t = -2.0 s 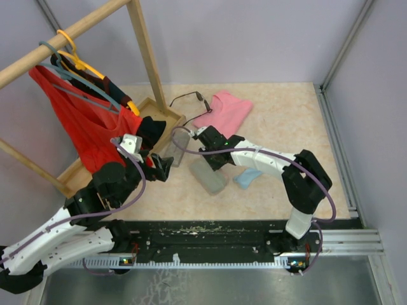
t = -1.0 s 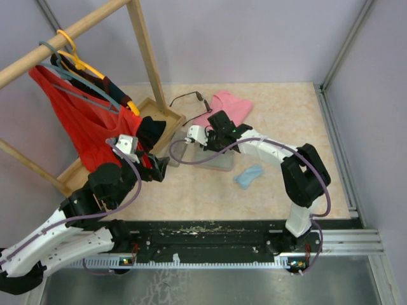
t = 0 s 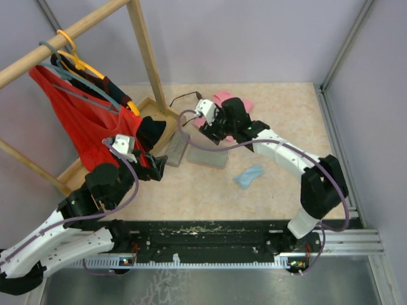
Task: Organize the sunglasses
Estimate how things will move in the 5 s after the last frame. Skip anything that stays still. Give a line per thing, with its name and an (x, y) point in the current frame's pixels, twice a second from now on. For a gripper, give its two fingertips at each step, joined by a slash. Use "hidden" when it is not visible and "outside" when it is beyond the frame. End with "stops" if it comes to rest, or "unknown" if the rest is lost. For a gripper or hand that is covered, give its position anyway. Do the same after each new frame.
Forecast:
grey-green open glasses case: (208, 156) (208, 156) (208, 156) (208, 156) (208, 156) (210, 156) (216, 153) stops
robot's left gripper: (144, 150)/(167, 156) (157, 153)/(180, 159) (167, 162)/(188, 167) (169, 169)/(188, 172) (169, 169)/(188, 172) (168, 168)/(188, 171) (168, 168)/(188, 171) (166, 167)/(186, 170) (164, 167)/(184, 165) (163, 175)/(182, 173) (165, 179)/(184, 178)
robot's right gripper: (207, 135)/(214, 122) (224, 149)/(235, 148) (224, 163)/(232, 165) (222, 162)/(228, 164) (225, 160)/(228, 160) (229, 158)/(230, 158) (235, 154)/(236, 154) (232, 148)/(242, 148) (243, 151)/(256, 154) (248, 171)/(258, 174) (251, 181)/(263, 185)

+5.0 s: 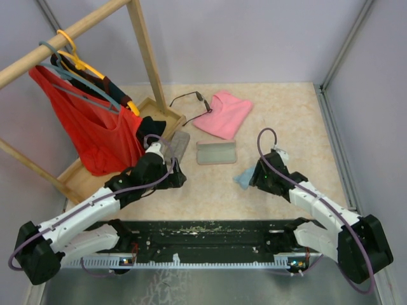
light blue cleaning cloth: (248, 177) (248, 177) (248, 177) (240, 182) (226, 191) (217, 198) (220, 198) (220, 198) (220, 198) (216, 199) (204, 201)
robot's left gripper: (165, 179)/(185, 178) (169, 181)/(187, 179) (172, 180)/(190, 179) (172, 180)/(190, 179) (168, 176)/(186, 174) (165, 177)/(182, 175) (172, 179)/(190, 179) (198, 178)/(212, 182) (210, 185)/(218, 188) (211, 191)/(211, 191) (190, 200)/(190, 200)
robot's right gripper: (251, 182)/(262, 186) (246, 183)/(256, 187) (249, 178)/(255, 181) (247, 177)/(247, 178) (221, 181)/(221, 181) (220, 196)/(222, 195) (229, 189)/(240, 186) (240, 193)/(248, 196) (242, 193)/(251, 196) (242, 193)/(251, 197) (236, 197)/(246, 199)

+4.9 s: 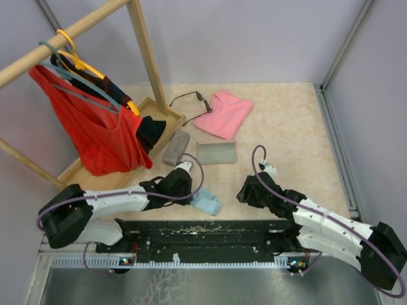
robot's left gripper: (193, 198)/(193, 198) (187, 201)/(187, 201) (181, 198)/(187, 199) (179, 197)/(186, 198) (179, 196)/(186, 197) (179, 190)/(191, 192) (185, 190)/(195, 193) (183, 194)/(192, 197) stops
robot's right gripper: (238, 196)/(247, 199) (224, 200)/(234, 201) (213, 203)/(221, 205) (212, 203)/(216, 203) (212, 203)/(212, 203) (215, 198)/(215, 198) (213, 198)/(213, 198) (212, 207)/(212, 207) (216, 205)/(216, 205) stops

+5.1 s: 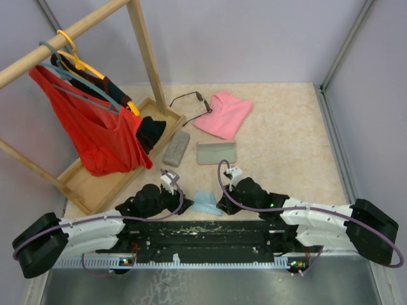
robot's left gripper: (186, 196)/(194, 202) (188, 200)/(194, 205) (189, 199)/(196, 205) (193, 202)/(196, 206) (194, 200)/(194, 200) (190, 195)/(198, 204) (193, 198)/(198, 205) (194, 198)/(200, 207) (194, 202)/(200, 211) stops

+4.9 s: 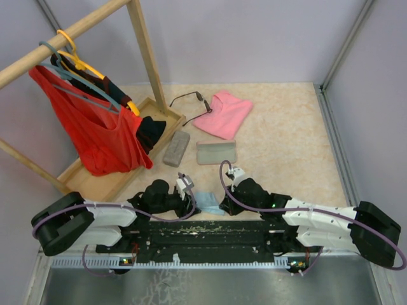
light blue cleaning cloth: (206, 203) (207, 203) (207, 203) (207, 202) (210, 200) (210, 205) (208, 207) (210, 202) (211, 197) (212, 196) (212, 199)
robot's left gripper: (197, 204)/(201, 211) (198, 204)/(201, 209) (199, 205)/(199, 206) (199, 202)/(199, 202) (200, 197)/(200, 197) (199, 201)/(199, 201) (197, 203)/(197, 203) (201, 189)/(201, 189) (202, 181)/(202, 181) (203, 181)/(203, 181) (202, 188)/(202, 188)
robot's right gripper: (220, 205)/(220, 205) (220, 205)/(220, 205) (220, 205)/(220, 205) (220, 203)/(220, 203) (218, 193)/(218, 193) (218, 201)/(218, 200) (221, 201)/(221, 201) (225, 188)/(225, 188) (226, 181)/(227, 181) (226, 183)/(227, 183) (225, 191)/(225, 191)

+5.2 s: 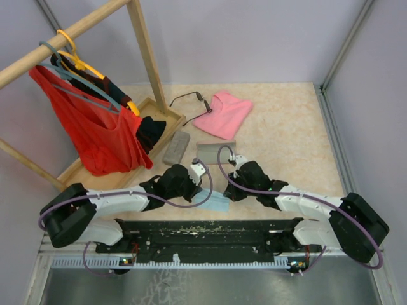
robot's left gripper: (202, 190)/(202, 190) (201, 194)/(201, 194) (201, 196)/(201, 196) (201, 198)/(201, 198) (200, 200)/(200, 200) (196, 200)/(198, 202) (198, 195)/(198, 195) (198, 182)/(201, 184) (183, 144)/(196, 147) (186, 128)/(202, 131) (188, 167)/(201, 172)
robot's right gripper: (224, 193)/(224, 193) (224, 195)/(224, 195) (224, 197)/(224, 197) (223, 200)/(223, 200) (223, 202)/(224, 202) (223, 206)/(227, 204) (229, 193)/(232, 193) (231, 189)/(234, 188) (238, 180)/(246, 179) (241, 183)/(249, 183) (235, 193)/(244, 192)

